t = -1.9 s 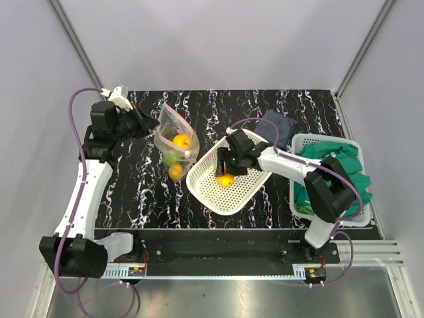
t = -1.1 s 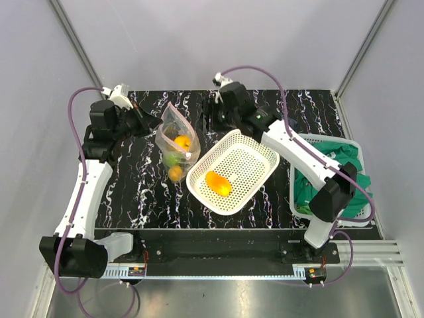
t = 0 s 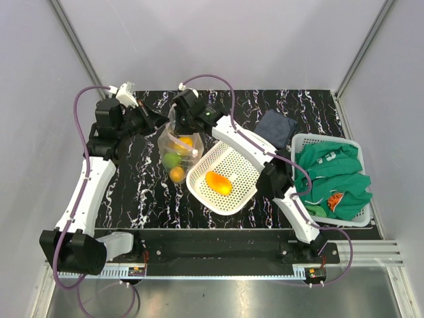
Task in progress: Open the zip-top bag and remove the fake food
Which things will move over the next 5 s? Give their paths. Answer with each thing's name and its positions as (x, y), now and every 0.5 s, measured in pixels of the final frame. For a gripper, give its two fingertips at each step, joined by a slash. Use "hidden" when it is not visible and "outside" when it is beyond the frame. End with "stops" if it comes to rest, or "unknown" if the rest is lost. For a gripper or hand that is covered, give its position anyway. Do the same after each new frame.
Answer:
clear zip-top bag: (180, 146) (179, 147) (174, 149) (171, 151) (172, 146) (178, 142) stops
yellow fake fruit: (184, 144) (180, 146) (174, 148) (171, 149) (172, 146) (171, 131) (184, 119) (229, 143) (239, 166) (242, 167) (248, 162)
brown fake kiwi: (172, 146) (166, 148) (160, 152) (155, 154) (158, 152) hidden hidden (175, 144) stops
small round fake orange: (177, 174) (180, 171) (179, 170) (177, 170) (176, 171) (184, 173) (186, 172) (180, 173) stops
robot's left gripper: (169, 118)/(169, 118) (170, 117)/(170, 117) (171, 119)/(171, 119) (171, 123)/(171, 123) (163, 119)/(163, 119) (159, 122)/(159, 122) (155, 124)/(155, 124) (153, 118)/(153, 118) (156, 115)/(156, 115) stops
robot's right gripper: (176, 132)/(178, 132) (176, 136)/(183, 136) (168, 141)/(184, 140) (165, 146)/(177, 145) (169, 141)/(176, 140) (169, 129)/(177, 128) (172, 114)/(180, 113) (231, 135)/(240, 134) (236, 161)/(244, 161) (225, 145)/(243, 145) (184, 99)/(195, 98)

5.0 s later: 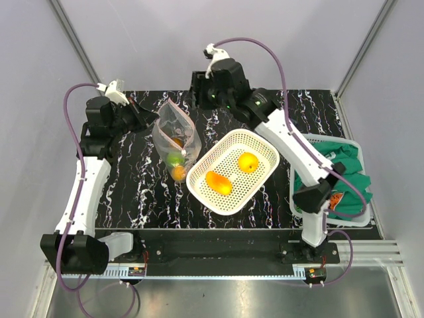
clear zip-top bag: (176, 139) (177, 141) (177, 143) (175, 147) (171, 153) (169, 156) (176, 152) (181, 144) (179, 143) (175, 142) (165, 139)
yellow fake fruit: (248, 162) hidden hidden hidden (258, 158) (258, 160) stops
green fake fruit: (175, 159) (175, 159) (175, 159) (173, 160) (169, 163) (168, 165) (178, 157) (171, 131) (168, 127) (181, 125) (232, 160)
brown fake kiwi: (177, 143) (177, 143) (176, 144) (168, 148) hidden hidden hidden (188, 158) (189, 156) (184, 156) (166, 152)
small round fake orange: (178, 173) (179, 173) (179, 173) (181, 171) (176, 171) (174, 172) (180, 174) (189, 169) (186, 171) (181, 171) (164, 168)
robot's left gripper: (158, 114)/(158, 114) (158, 114)/(158, 114) (160, 115)/(160, 115) (161, 119)/(161, 119) (162, 129)/(162, 129) (160, 134)/(160, 134) (157, 132)/(157, 132) (153, 126)/(153, 126) (152, 124)/(152, 124) (150, 121)/(150, 121) (147, 116)/(147, 116)
robot's right gripper: (186, 100)/(199, 98) (171, 127)/(175, 127) (170, 139)/(174, 138) (168, 149)/(177, 147) (162, 159)/(176, 156) (160, 164)/(172, 162) (170, 159)/(183, 155) (164, 142)/(177, 138) (161, 131)/(174, 128) (177, 129)/(191, 125) (226, 161)/(240, 162)

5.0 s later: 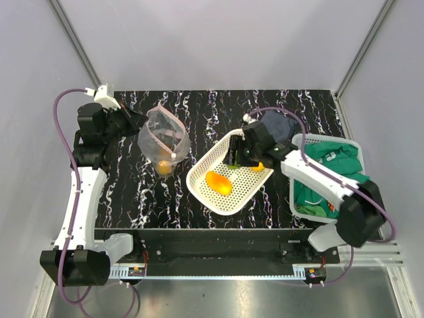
clear zip-top bag: (164, 139) (164, 140) (166, 141) (168, 145) (166, 151) (172, 157) (169, 161) (166, 164) (167, 162) (169, 157) (170, 153)
green fake fruit: (233, 161) (230, 177) stops
brown fake kiwi: (165, 152) (167, 150) (167, 151) (168, 152) (161, 163) (175, 162) hidden hidden hidden hidden hidden
small round fake orange: (164, 168) (164, 168) (164, 168) (164, 169) (166, 178) (175, 179) (174, 180) (172, 176) (173, 175) stops
robot's left gripper: (147, 116)/(147, 116) (147, 116)/(147, 116) (149, 119)/(149, 119) (152, 120)/(152, 120) (153, 121)/(153, 121) (159, 134)/(159, 134) (159, 138)/(159, 138) (161, 148)/(161, 148) (158, 147)/(158, 147) (152, 138)/(152, 138) (151, 137)/(151, 137)
robot's right gripper: (226, 162)/(240, 162) (223, 175)/(242, 176) (210, 143)/(229, 143) (163, 125)/(174, 122) (161, 144)/(169, 142) (169, 164)/(176, 162) (165, 166)/(177, 161) (162, 166)/(175, 160) (166, 162)/(174, 158) (161, 143)/(170, 139) (192, 142)/(202, 138)

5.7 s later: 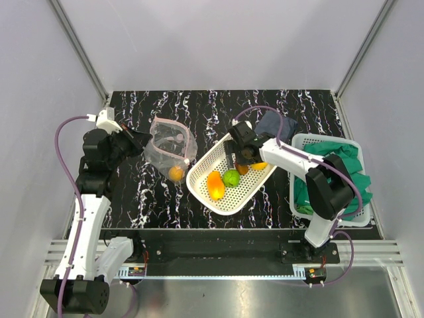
clear zip-top bag: (171, 148) (171, 148) (172, 150) (169, 158) (167, 165) (172, 160) (175, 153) (175, 153) (176, 156) (177, 156) (176, 152)
small round fake orange: (176, 173) (176, 173) (176, 174) (171, 180) (169, 185) (172, 184) (175, 179) (176, 176) stops
robot's left gripper: (151, 134)/(151, 134) (151, 135)/(151, 135) (153, 135)/(153, 135) (154, 135)/(154, 135) (152, 143)/(157, 141) (147, 161)/(152, 158) (167, 184)/(168, 183) (171, 182)/(171, 182) (172, 182)/(172, 182) (169, 174)/(169, 174) (163, 170)/(170, 164)
robot's right gripper: (232, 165)/(252, 161) (197, 137)/(216, 132) (162, 140)/(171, 136) (170, 157)/(176, 154) (174, 170)/(180, 167) (176, 166)/(182, 164) (176, 156)/(183, 154) (173, 156)/(179, 155) (173, 164)/(181, 163) (177, 170)/(184, 169) (173, 162)/(180, 161)

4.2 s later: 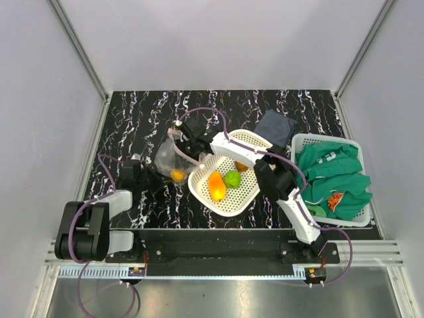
clear zip-top bag: (177, 158) (177, 154) (176, 151) (176, 155) (177, 157) (175, 157) (175, 156) (177, 154) (174, 157) (171, 159) (168, 161)
small round fake orange: (178, 175) (175, 174) (173, 174) (172, 176) (171, 177) (170, 175) (169, 175) (172, 176) (171, 181) (166, 185) (162, 189)
robot's left gripper: (171, 178)/(171, 178) (163, 170)/(169, 164) (166, 171)/(173, 167) (173, 169)/(180, 168) (166, 159)/(178, 156) (167, 159)/(178, 154) (170, 157)/(177, 154) (177, 147)/(177, 147) (182, 136)/(182, 136) (164, 147)/(178, 144) (158, 187)/(160, 186)
robot's right gripper: (177, 170)/(184, 168) (172, 165)/(179, 164) (170, 158)/(175, 158) (174, 153)/(176, 154) (172, 150)/(175, 151) (170, 150)/(174, 151) (170, 150)/(173, 151) (166, 143)/(170, 143) (167, 157)/(171, 157) (168, 165)/(173, 165) (164, 168)/(171, 168)

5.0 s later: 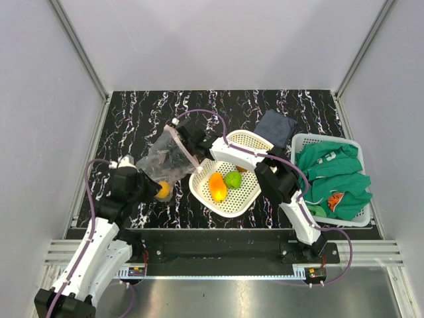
clear zip-top bag: (168, 161) (166, 163) (164, 163) (162, 162) (163, 157) (166, 155) (168, 152) (171, 153) (174, 152) stops
small round fake orange: (162, 189) (159, 184) (157, 181) (155, 178) (157, 173) (157, 172) (160, 169) (164, 168) stops
robot's left gripper: (158, 187)/(160, 186) (157, 191)/(158, 190) (156, 185)/(156, 185) (149, 183)/(149, 183) (153, 181)/(153, 181) (144, 170)/(145, 169) (155, 173)/(155, 173) (151, 167)/(153, 165) (154, 166)/(161, 158) (160, 166)/(167, 158) (165, 158)/(165, 158)
robot's right gripper: (164, 168)/(171, 168) (161, 173)/(171, 172) (161, 176)/(169, 176) (162, 172)/(169, 172) (156, 165)/(164, 165) (159, 159)/(168, 159) (160, 163)/(168, 163) (159, 164)/(171, 165) (166, 160)/(174, 163) (169, 162)/(170, 163) (168, 161)/(171, 163)

